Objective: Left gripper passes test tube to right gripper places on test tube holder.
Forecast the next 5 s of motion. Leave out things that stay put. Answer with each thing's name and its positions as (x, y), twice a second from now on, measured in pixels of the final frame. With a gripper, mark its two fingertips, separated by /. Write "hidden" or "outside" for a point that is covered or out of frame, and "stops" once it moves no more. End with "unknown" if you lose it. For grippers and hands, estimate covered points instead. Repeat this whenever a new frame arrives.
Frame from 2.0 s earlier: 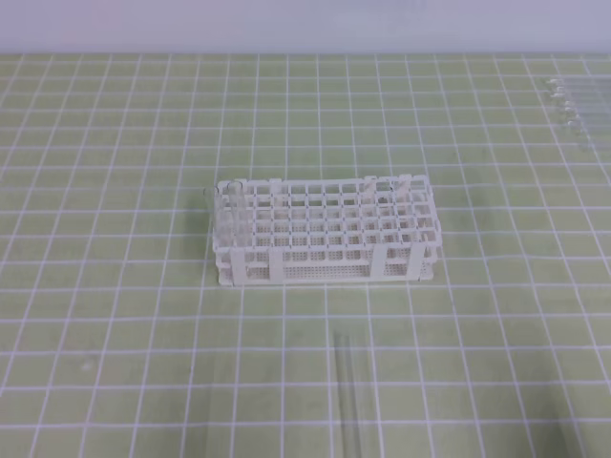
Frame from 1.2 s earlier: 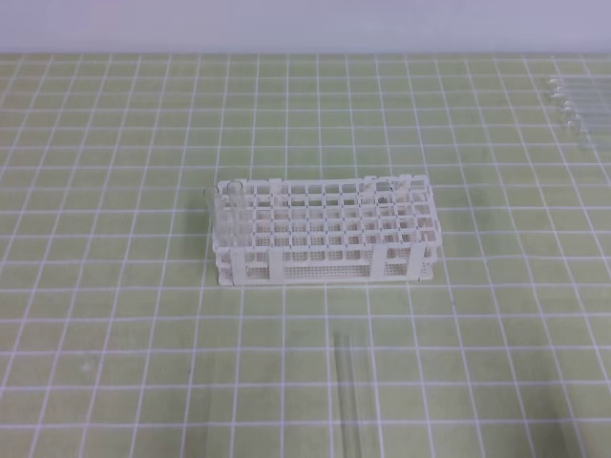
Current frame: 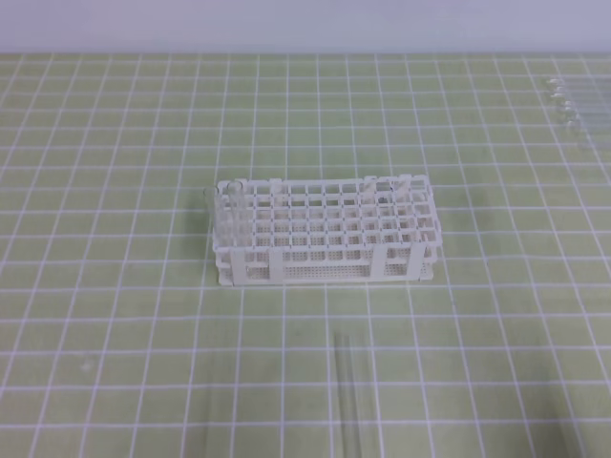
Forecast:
left gripper: outside outside outside outside (139, 330)/(150, 333) (289, 378)/(301, 382) (327, 403)/(348, 410) (329, 421)/(376, 436) (349, 420)/(396, 429) (348, 426)/(395, 434) (344, 442)/(391, 447)

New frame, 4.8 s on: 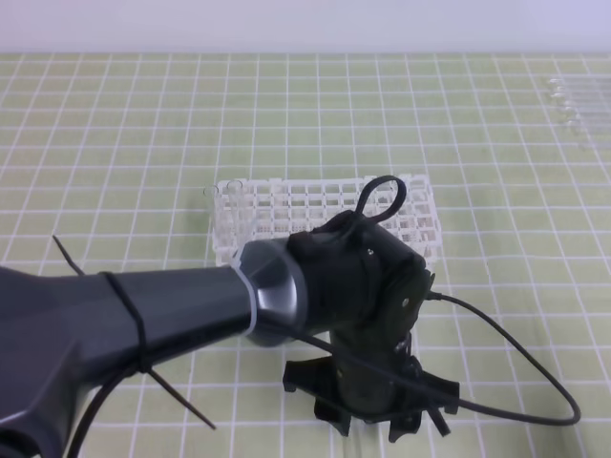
clear glass test tube: (347, 400) (347, 400) (341, 374) (334, 348) (327, 331) (319, 330) (329, 333) (357, 340) (404, 375) (455, 377) (487, 358)
left gripper: (345, 435)/(392, 441) (343, 451)/(389, 455) (334, 422)/(369, 427) (324, 393)/(350, 399) (309, 374)/(327, 382) (285, 368)/(300, 383) (289, 365)/(304, 387) (321, 370)/(338, 394) (365, 401)/(381, 428) (414, 402)/(429, 429) (446, 385)/(460, 412)

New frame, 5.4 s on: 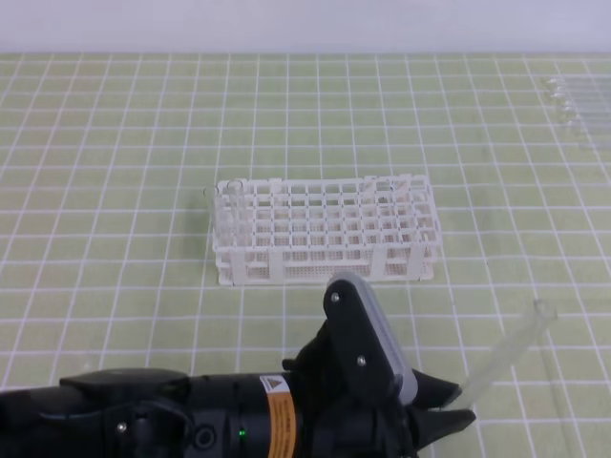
clear glass test tube: (499, 358) (518, 362) (546, 369) (562, 367) (574, 370) (587, 374) (585, 354) (583, 334) (592, 349) (599, 363) (598, 363)
left gripper: (459, 388)/(475, 416) (480, 394)/(495, 422) (510, 403)/(526, 434) (528, 402)/(543, 433) (544, 409)/(559, 440) (559, 415)/(575, 448) (559, 395)/(576, 426) (559, 376)/(577, 404) (569, 388)/(585, 418) (576, 399)/(591, 431) (577, 400)/(592, 432)
right gripper: outside outside (578, 335)/(609, 295) (568, 351)/(609, 311) (569, 351)/(609, 311) (570, 351)/(609, 311) (573, 349)/(609, 310) (577, 346)/(609, 309) (580, 340)/(609, 309) (583, 337)/(609, 311) (587, 334)/(609, 313)

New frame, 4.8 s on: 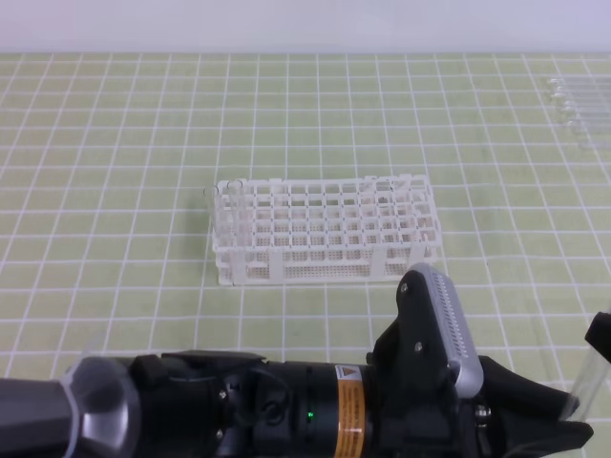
clear glass test tube: (599, 363) (598, 364) (594, 365) (601, 357) (596, 329) (561, 287) (531, 233) (523, 206) (529, 191) (546, 130) (469, 109)
left gripper: (577, 400)/(592, 431) (577, 401)/(593, 432) (570, 386)/(597, 437) (495, 345)/(523, 394) (362, 305)/(370, 323) (187, 294)/(198, 312) (89, 303)/(107, 328) (73, 311)/(94, 337) stops
right gripper: (587, 333)/(609, 312) (586, 335)/(609, 314) (583, 340)/(609, 313) (605, 324)/(609, 301) (606, 278)/(609, 256) (558, 246)/(576, 219) (520, 196)/(543, 165) (512, 167)/(533, 136) (515, 150)/(537, 121) (528, 80)/(553, 55) (448, 52)/(475, 34)

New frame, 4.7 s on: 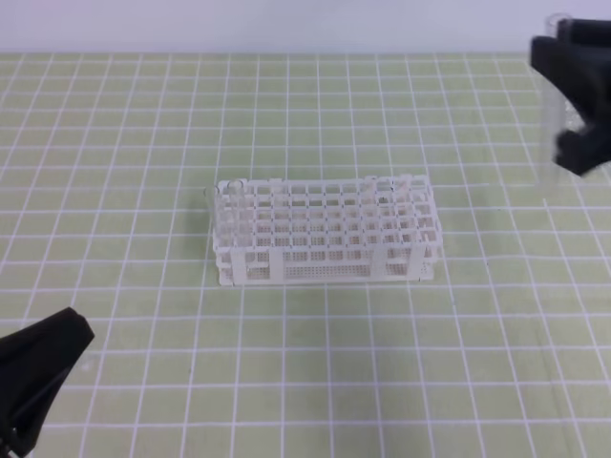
clear glass test tube: (554, 101) (396, 115) (312, 141) (265, 171) (252, 185) (256, 191) (256, 191) (257, 200) (256, 212) (259, 232) (259, 232)
left gripper: (72, 309)/(93, 336) (71, 309)/(92, 336) (70, 314)/(90, 339) (68, 320)/(88, 345) stops
right gripper: (534, 48)/(560, 25) (374, 56)/(400, 41) (290, 84)/(314, 71) (243, 120)/(265, 106) (230, 138)/(251, 123) (235, 145)/(254, 131) (235, 144)/(255, 131) (235, 155)/(255, 142) (230, 161)/(260, 140) (242, 140)/(274, 117) (352, 75)/(366, 62)

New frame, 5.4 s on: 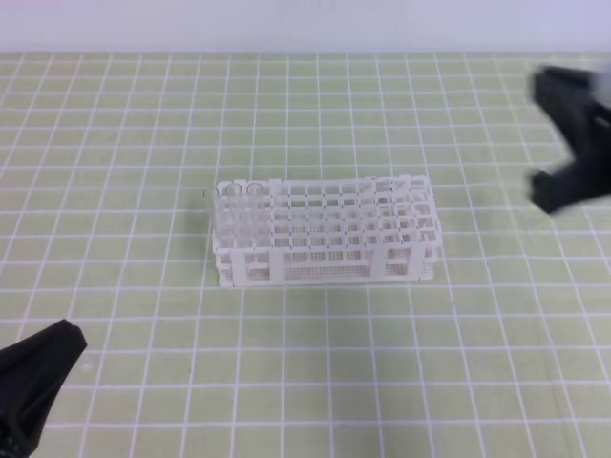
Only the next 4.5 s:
left gripper: (66, 321)/(86, 345) (66, 321)/(86, 345) (66, 321)/(86, 345) (66, 321)/(86, 345) (53, 314)/(71, 337) (31, 302)/(46, 322) (9, 291)/(21, 307) (0, 285)/(5, 300) (3, 320)/(13, 333) outside

